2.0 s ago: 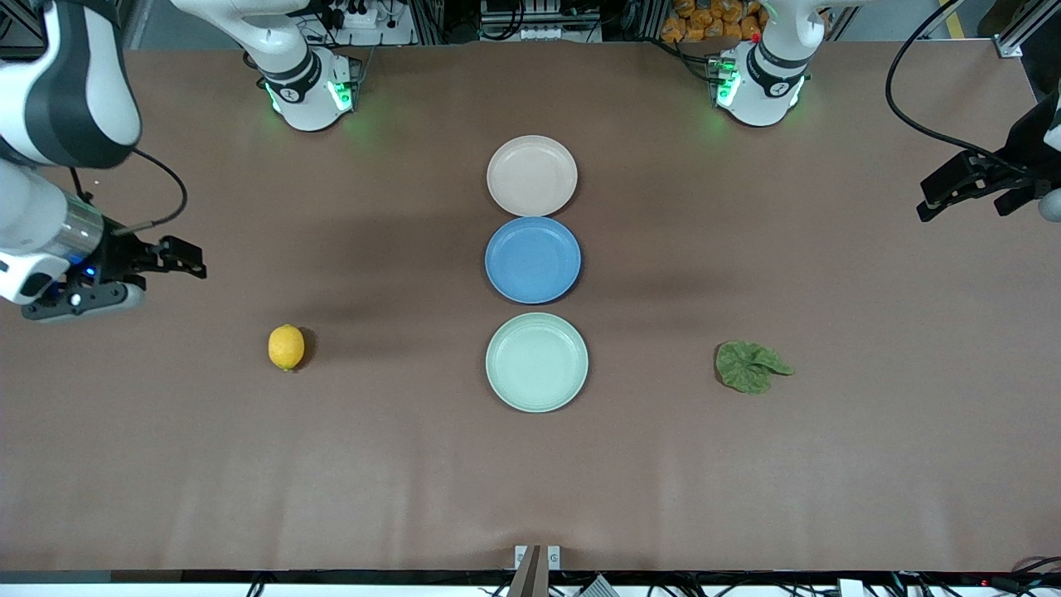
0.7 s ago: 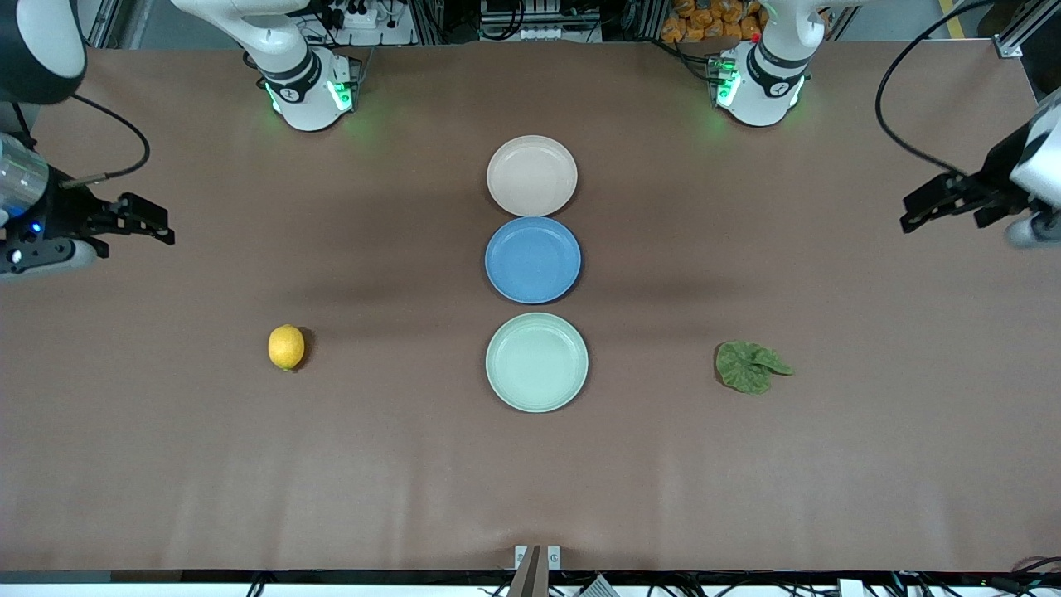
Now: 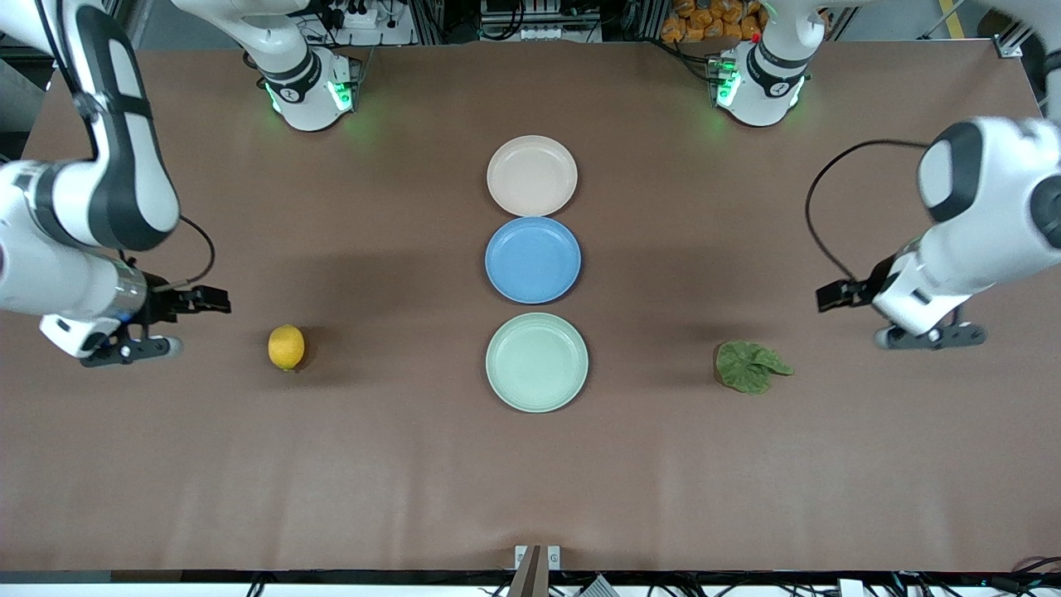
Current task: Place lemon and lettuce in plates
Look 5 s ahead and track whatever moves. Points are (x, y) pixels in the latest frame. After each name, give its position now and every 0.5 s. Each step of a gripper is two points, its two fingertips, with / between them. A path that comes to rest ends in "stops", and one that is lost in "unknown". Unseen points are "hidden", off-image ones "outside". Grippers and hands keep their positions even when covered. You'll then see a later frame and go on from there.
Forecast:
yellow lemon: (287, 347) (287, 347) (287, 347) (287, 347) (287, 346) (296, 343) (323, 318) (409, 261) (479, 209) (519, 177) (529, 167)
green lettuce leaf: (749, 366) (749, 366) (749, 366) (750, 366) (752, 367) (759, 368) (757, 375) (719, 372) (659, 362) (584, 357) (561, 366)
robot's left gripper: (821, 309)/(875, 306) (784, 344)/(832, 343) (765, 357)/(810, 355) (746, 361)/(788, 361) (749, 366)/(778, 365) (763, 369)/(765, 369) (763, 372)/(765, 372) (728, 364)/(730, 364) (656, 346)/(659, 346) (581, 345)/(583, 345) (553, 358)/(556, 358)
robot's right gripper: (178, 317)/(228, 308) (219, 329)/(265, 324) (241, 338)/(284, 335) (257, 343)/(299, 342) (269, 351)/(305, 350) (284, 347)/(314, 346) (310, 322)/(342, 323) (402, 258)/(434, 264) (466, 207)/(498, 215) (508, 170)/(538, 178) (519, 153)/(547, 161)

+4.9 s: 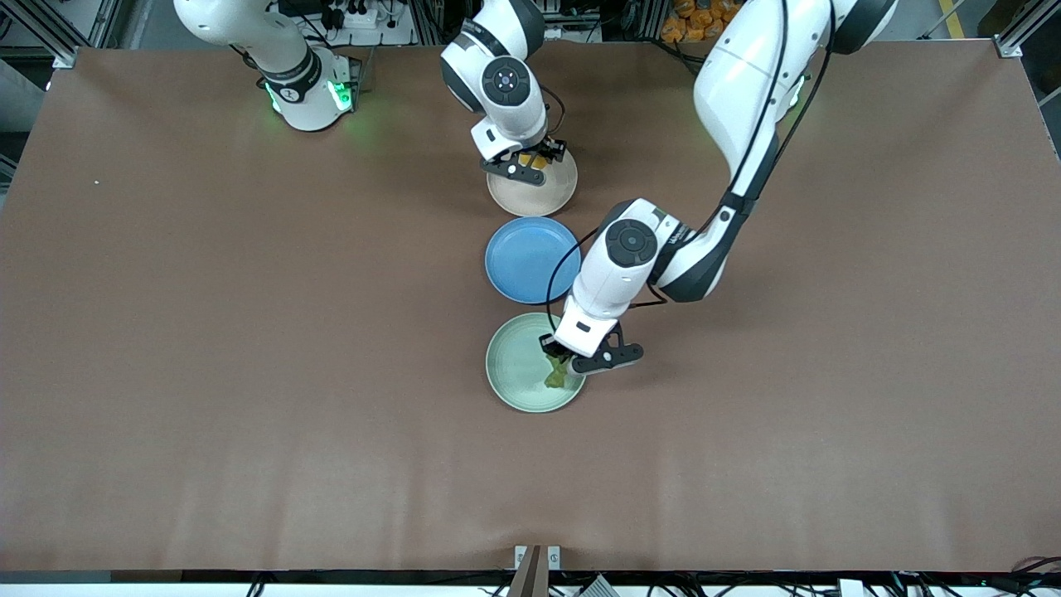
yellow lemon: (532, 164) (520, 175) (509, 185) stops
robot's left gripper: (560, 358)/(562, 358) (543, 362)/(557, 358) (546, 364)/(590, 350) (571, 357)/(618, 341) (674, 341)/(730, 329) (781, 288)/(845, 280) (850, 232)/(919, 227) (876, 183)/(948, 177) (900, 174)/(973, 169) (899, 200)/(968, 193) (899, 197)/(967, 191)
robot's right gripper: (521, 151)/(550, 158) (515, 171)/(542, 179) (508, 178)/(542, 190) (497, 209)/(535, 223) (445, 260)/(484, 275) (394, 290)/(432, 308) (345, 311)/(383, 330) (294, 328)/(335, 339) (258, 332)/(300, 335) (264, 322)/(306, 323) (240, 330)/(284, 330)

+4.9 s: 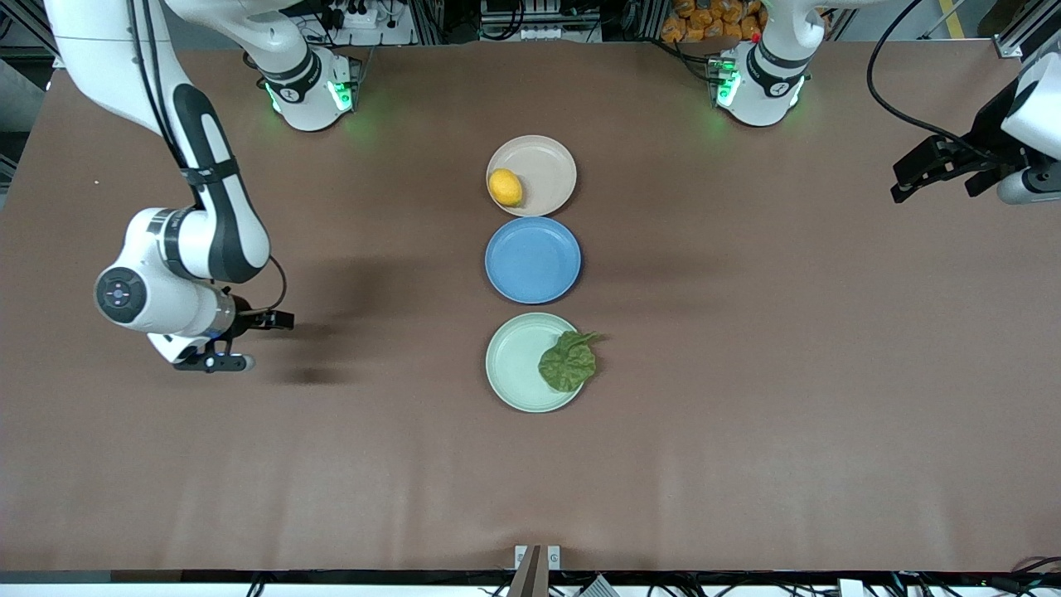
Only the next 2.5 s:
robot's left gripper: (897, 198)/(964, 192) (911, 195)/(981, 190) stops
robot's right gripper: (246, 325)/(289, 325) (221, 329)/(266, 326) (168, 276)/(222, 269) (111, 239)/(174, 233) (81, 230)/(150, 223) (67, 237)/(138, 230)

